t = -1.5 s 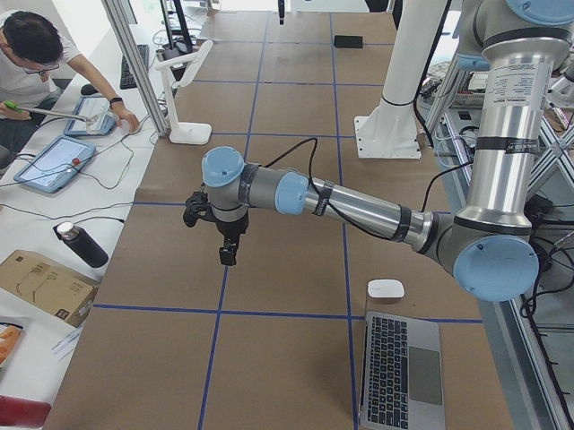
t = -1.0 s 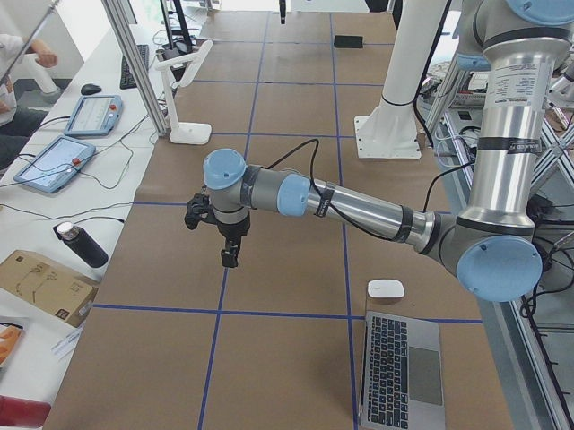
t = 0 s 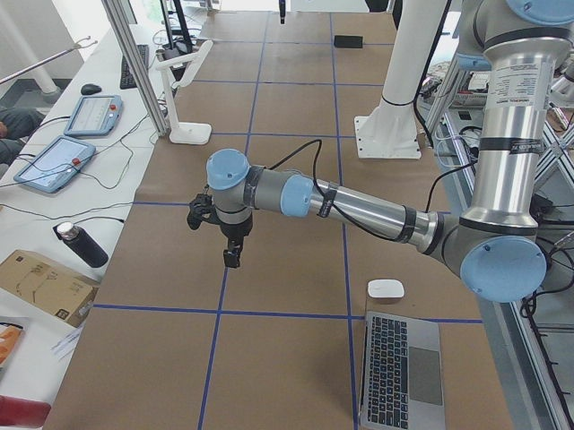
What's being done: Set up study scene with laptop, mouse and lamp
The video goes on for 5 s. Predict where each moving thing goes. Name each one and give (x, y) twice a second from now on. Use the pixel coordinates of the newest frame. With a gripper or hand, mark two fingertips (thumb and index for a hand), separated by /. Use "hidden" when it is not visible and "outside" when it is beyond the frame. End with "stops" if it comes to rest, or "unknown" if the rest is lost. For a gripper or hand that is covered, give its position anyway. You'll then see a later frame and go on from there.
green-handled reacher stick: (38, 64) (65, 57) (93, 50) (110, 46) stops
hand on the left: (4, 128)/(6, 133) (31, 104)/(33, 110) (57, 79)/(60, 86) (73, 65)/(76, 72) (73, 67)/(76, 73) (73, 68)/(76, 75) (76, 73)/(80, 78) (82, 81)/(88, 83) (87, 90)/(97, 88) stops
hand on the right: outside outside outside (43, 114)/(42, 122) (46, 111)/(45, 119) (48, 108)/(48, 116) (56, 103)/(58, 109) (70, 95)/(75, 100) (85, 87)/(93, 91) (91, 84)/(100, 87) (91, 84)/(100, 87)
robot's left gripper: (236, 264)/(245, 236) (238, 264)/(246, 235) (259, 274)/(261, 244) (295, 301)/(287, 269) (340, 333)/(317, 302) (369, 342)/(338, 317) (374, 351)/(340, 331) (373, 359)/(338, 341) (370, 349)/(338, 336) (374, 346)/(345, 335) (371, 345)/(352, 338)
robot's right gripper: (283, 25)/(283, 17) (284, 25)/(283, 17) (284, 29)/(282, 21) (283, 34)/(281, 26) (281, 35)/(279, 27) (282, 38)/(279, 30) (283, 39)/(280, 32) (283, 41)/(280, 33) stops

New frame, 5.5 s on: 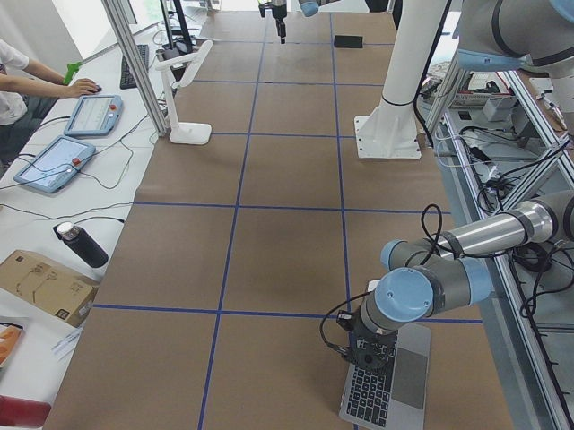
grey open laptop: (385, 374) (332, 346) (279, 319) (275, 250) (273, 179) (274, 132) (279, 128) (279, 126) (269, 128) (258, 130) (251, 131)
robot's left gripper: (355, 334)/(354, 333) (316, 301)/(315, 300) (252, 236)/(251, 235) (228, 145)/(227, 145) (254, 89)/(253, 89) (276, 79)/(274, 78) (270, 85)/(269, 84) (258, 87)/(257, 86) (245, 94)/(244, 94) (234, 95)/(233, 95) (232, 95)/(227, 93)

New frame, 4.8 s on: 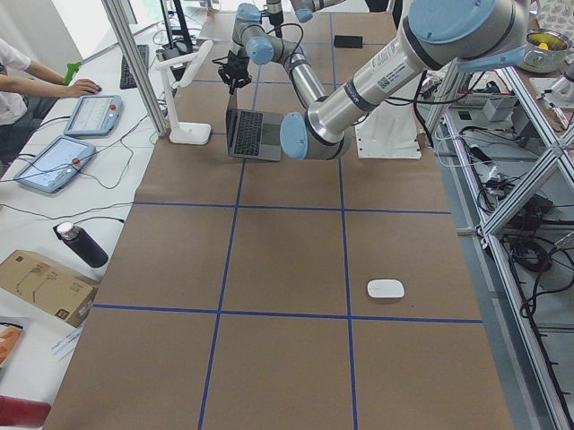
hand on the right: (91, 84)/(100, 87) (91, 84)/(100, 87) (91, 84)/(100, 87) (91, 84)/(100, 87) (91, 84)/(100, 87) (91, 84)/(100, 87) (91, 84)/(100, 87) (91, 84)/(100, 87) (91, 84)/(100, 87) (91, 84)/(100, 87) (92, 65)/(99, 66)
robot's left gripper: (232, 94)/(231, 94) (238, 94)/(222, 89) (258, 106)/(238, 96) (268, 130)/(252, 115) (265, 131)/(250, 115) (263, 131)/(248, 114) (262, 142)/(254, 123) (260, 148)/(254, 128) (260, 159)/(257, 140) stops
robot's right gripper: (282, 49)/(280, 41) (281, 49)/(279, 41) (281, 48)/(279, 40) (289, 40)/(284, 33) (311, 32)/(304, 29) (325, 34)/(317, 34) (334, 39)/(325, 41) (341, 41)/(332, 44) (342, 42)/(334, 45) (339, 43)/(330, 46) (335, 42)/(325, 45)

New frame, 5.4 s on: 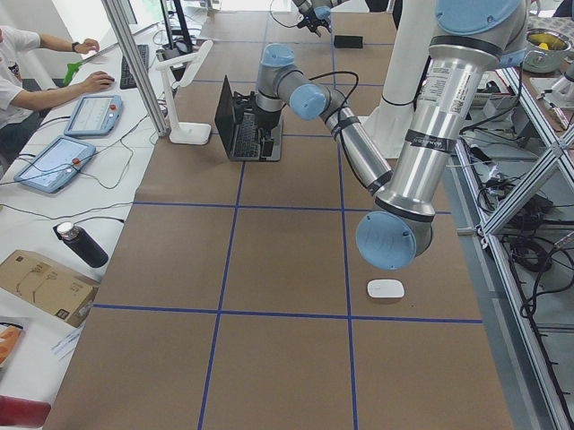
hand on the right: (92, 50)/(99, 50) (106, 56)/(113, 54) (119, 61)/(126, 59) stops
robot's left gripper: (262, 161)/(257, 142) (262, 160)/(257, 141) (262, 159)/(257, 140) (263, 157)/(258, 138) (263, 156)/(258, 137) (263, 156)/(258, 136) (264, 154)/(258, 135) (264, 152)/(259, 132) stops
robot's right gripper: (332, 34)/(322, 37) (333, 32)/(324, 37) (338, 34)/(330, 39) (342, 34)/(334, 40) (342, 37)/(334, 43) (345, 36)/(338, 42) (346, 34)/(339, 41) (346, 34)/(340, 41) (347, 37)/(340, 43) (347, 39)/(343, 43) (346, 42)/(345, 42)

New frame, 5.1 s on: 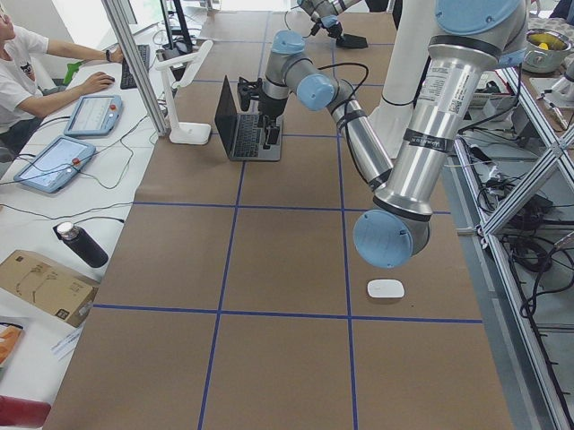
black mouse pad: (352, 41) (348, 41) (327, 39) hidden hidden hidden hidden hidden (269, 93) stops
robot's right gripper: (346, 42)/(345, 42) (342, 40)/(342, 40) (325, 33)/(325, 33) (305, 25)/(305, 25) (292, 34)/(292, 34) (282, 52)/(282, 52) (273, 68)/(273, 68) (264, 77)/(264, 77) (258, 81)/(258, 81) (255, 81)/(256, 82) (249, 75)/(255, 80)

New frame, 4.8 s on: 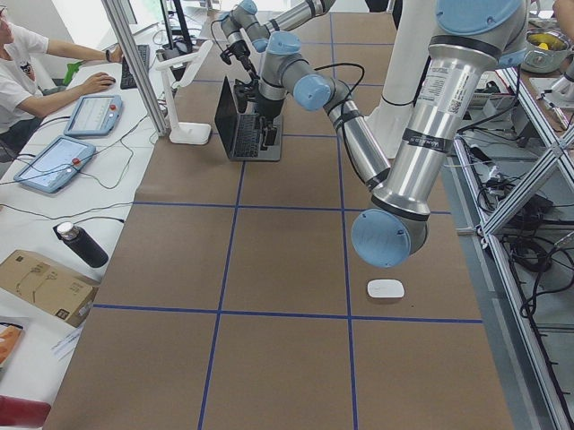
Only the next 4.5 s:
hand on the left: (108, 87)/(116, 82) (108, 87)/(116, 82) (108, 87)/(116, 82) (108, 87)/(116, 82) (108, 87)/(116, 82) (105, 86)/(113, 80) (98, 82)/(104, 75) (95, 80)/(99, 73) (92, 79)/(94, 72) (90, 79)/(92, 72)
hand on the right: (121, 63)/(128, 59) (121, 63)/(128, 59) (121, 63)/(128, 59) (121, 63)/(128, 59) (121, 63)/(128, 59) (121, 63)/(128, 59) (120, 64)/(127, 60) (115, 68)/(122, 65) (109, 72)/(116, 70) (108, 74)/(114, 72)
robot's left gripper: (263, 150)/(257, 130) (263, 150)/(257, 130) (263, 150)/(257, 130) (263, 154)/(259, 134) (265, 175)/(267, 156) (287, 224)/(290, 202) (328, 273)/(322, 246) (345, 292)/(337, 265) (341, 303)/(334, 276) (354, 300)/(346, 275)
robot's right gripper: (253, 78)/(256, 81) (246, 73)/(252, 79) (242, 67)/(248, 74) (255, 57)/(259, 59) (266, 43)/(267, 41) (273, 33)/(274, 27) (277, 27)/(278, 19) (281, 24)/(283, 15) stops

